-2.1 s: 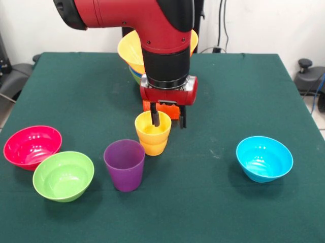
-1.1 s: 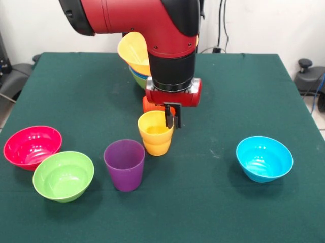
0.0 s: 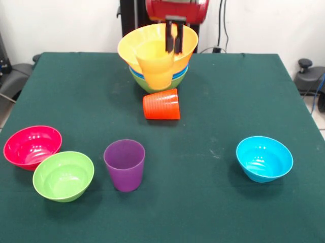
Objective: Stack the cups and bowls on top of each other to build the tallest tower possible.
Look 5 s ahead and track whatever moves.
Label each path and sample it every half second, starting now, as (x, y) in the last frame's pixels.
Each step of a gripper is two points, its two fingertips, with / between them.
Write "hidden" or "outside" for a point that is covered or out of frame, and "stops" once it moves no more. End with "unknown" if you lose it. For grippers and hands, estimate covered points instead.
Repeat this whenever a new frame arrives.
yellow cup: (155, 65) (159, 28) (154, 12) (153, 4) (154, 8) (154, 25) (157, 36) (157, 40) (156, 47) (154, 51) (154, 51)
gripper: (176, 57)/(176, 57) (180, 19)/(180, 19) outside outside outside (174, 18)/(174, 18) (176, 29)/(176, 29) (176, 32)/(176, 32) (174, 34)/(174, 34) (182, 37)/(165, 36) (184, 37)/(167, 35)

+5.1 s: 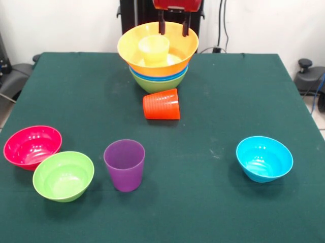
gripper: (185, 36)/(168, 35) (192, 50)/(175, 49) (190, 71)/(172, 70) (190, 85)/(171, 84) (189, 96)/(170, 95) (192, 112)/(173, 110) (194, 109)/(173, 108) (175, 92)/(154, 89) (154, 105)/(132, 102) (156, 129)/(134, 127) (160, 142)/(139, 140)

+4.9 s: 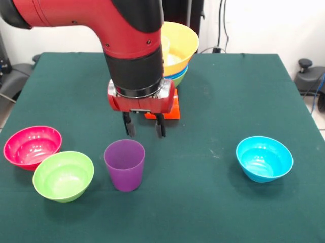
purple cup: (124, 165) (124, 165) (124, 165) (124, 165) (124, 165) (125, 165) (127, 164) (128, 164) (123, 155) (129, 138) (140, 95)
gripper: (160, 138)/(138, 136) (161, 148)/(139, 147) (164, 152)/(141, 151) (162, 153)/(140, 151) (160, 150)/(139, 149) (162, 150)/(141, 149) (160, 152)/(140, 151) (154, 152)/(141, 151) (144, 150)/(144, 150) (148, 138)/(148, 138) (162, 87)/(162, 87)

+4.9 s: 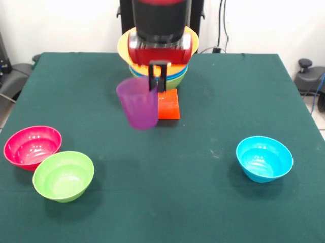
purple cup: (139, 103) (145, 65) (150, 35) (150, 13) (147, 1) (146, 0) (147, 3) (147, 10) (147, 19) (152, 23) (157, 22)
gripper: (160, 96)/(160, 96) (168, 52)/(168, 52) (172, 27)/(172, 27) outside outside outside outside outside (165, 10)/(165, 10) (170, 15)/(170, 15) (175, 14)/(175, 14)

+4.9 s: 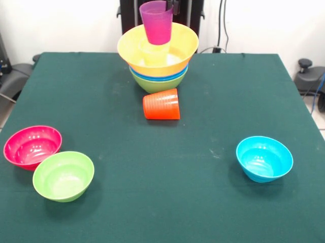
purple cup: (157, 22) (156, 22) (152, 41) stops
gripper: (175, 15)/(175, 15) (173, 15)/(173, 15) (183, 23)/(170, 21) (185, 21)/(169, 20) (187, 20)/(171, 18) (190, 20)/(172, 17) (190, 25)/(171, 22) (189, 22)/(170, 19) (193, 18)/(173, 15) (202, 38)/(182, 35) (208, 57)/(188, 55)

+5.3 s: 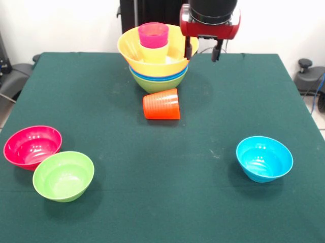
gripper: (213, 61)/(193, 60) (220, 69)/(200, 68) (232, 80)/(212, 79) (241, 87)/(221, 87) (251, 105)/(231, 105) (254, 117)/(235, 117) (255, 118)/(235, 118) (275, 118)/(254, 118) (288, 124)/(266, 124) (278, 133)/(257, 132) (271, 133)/(250, 132)

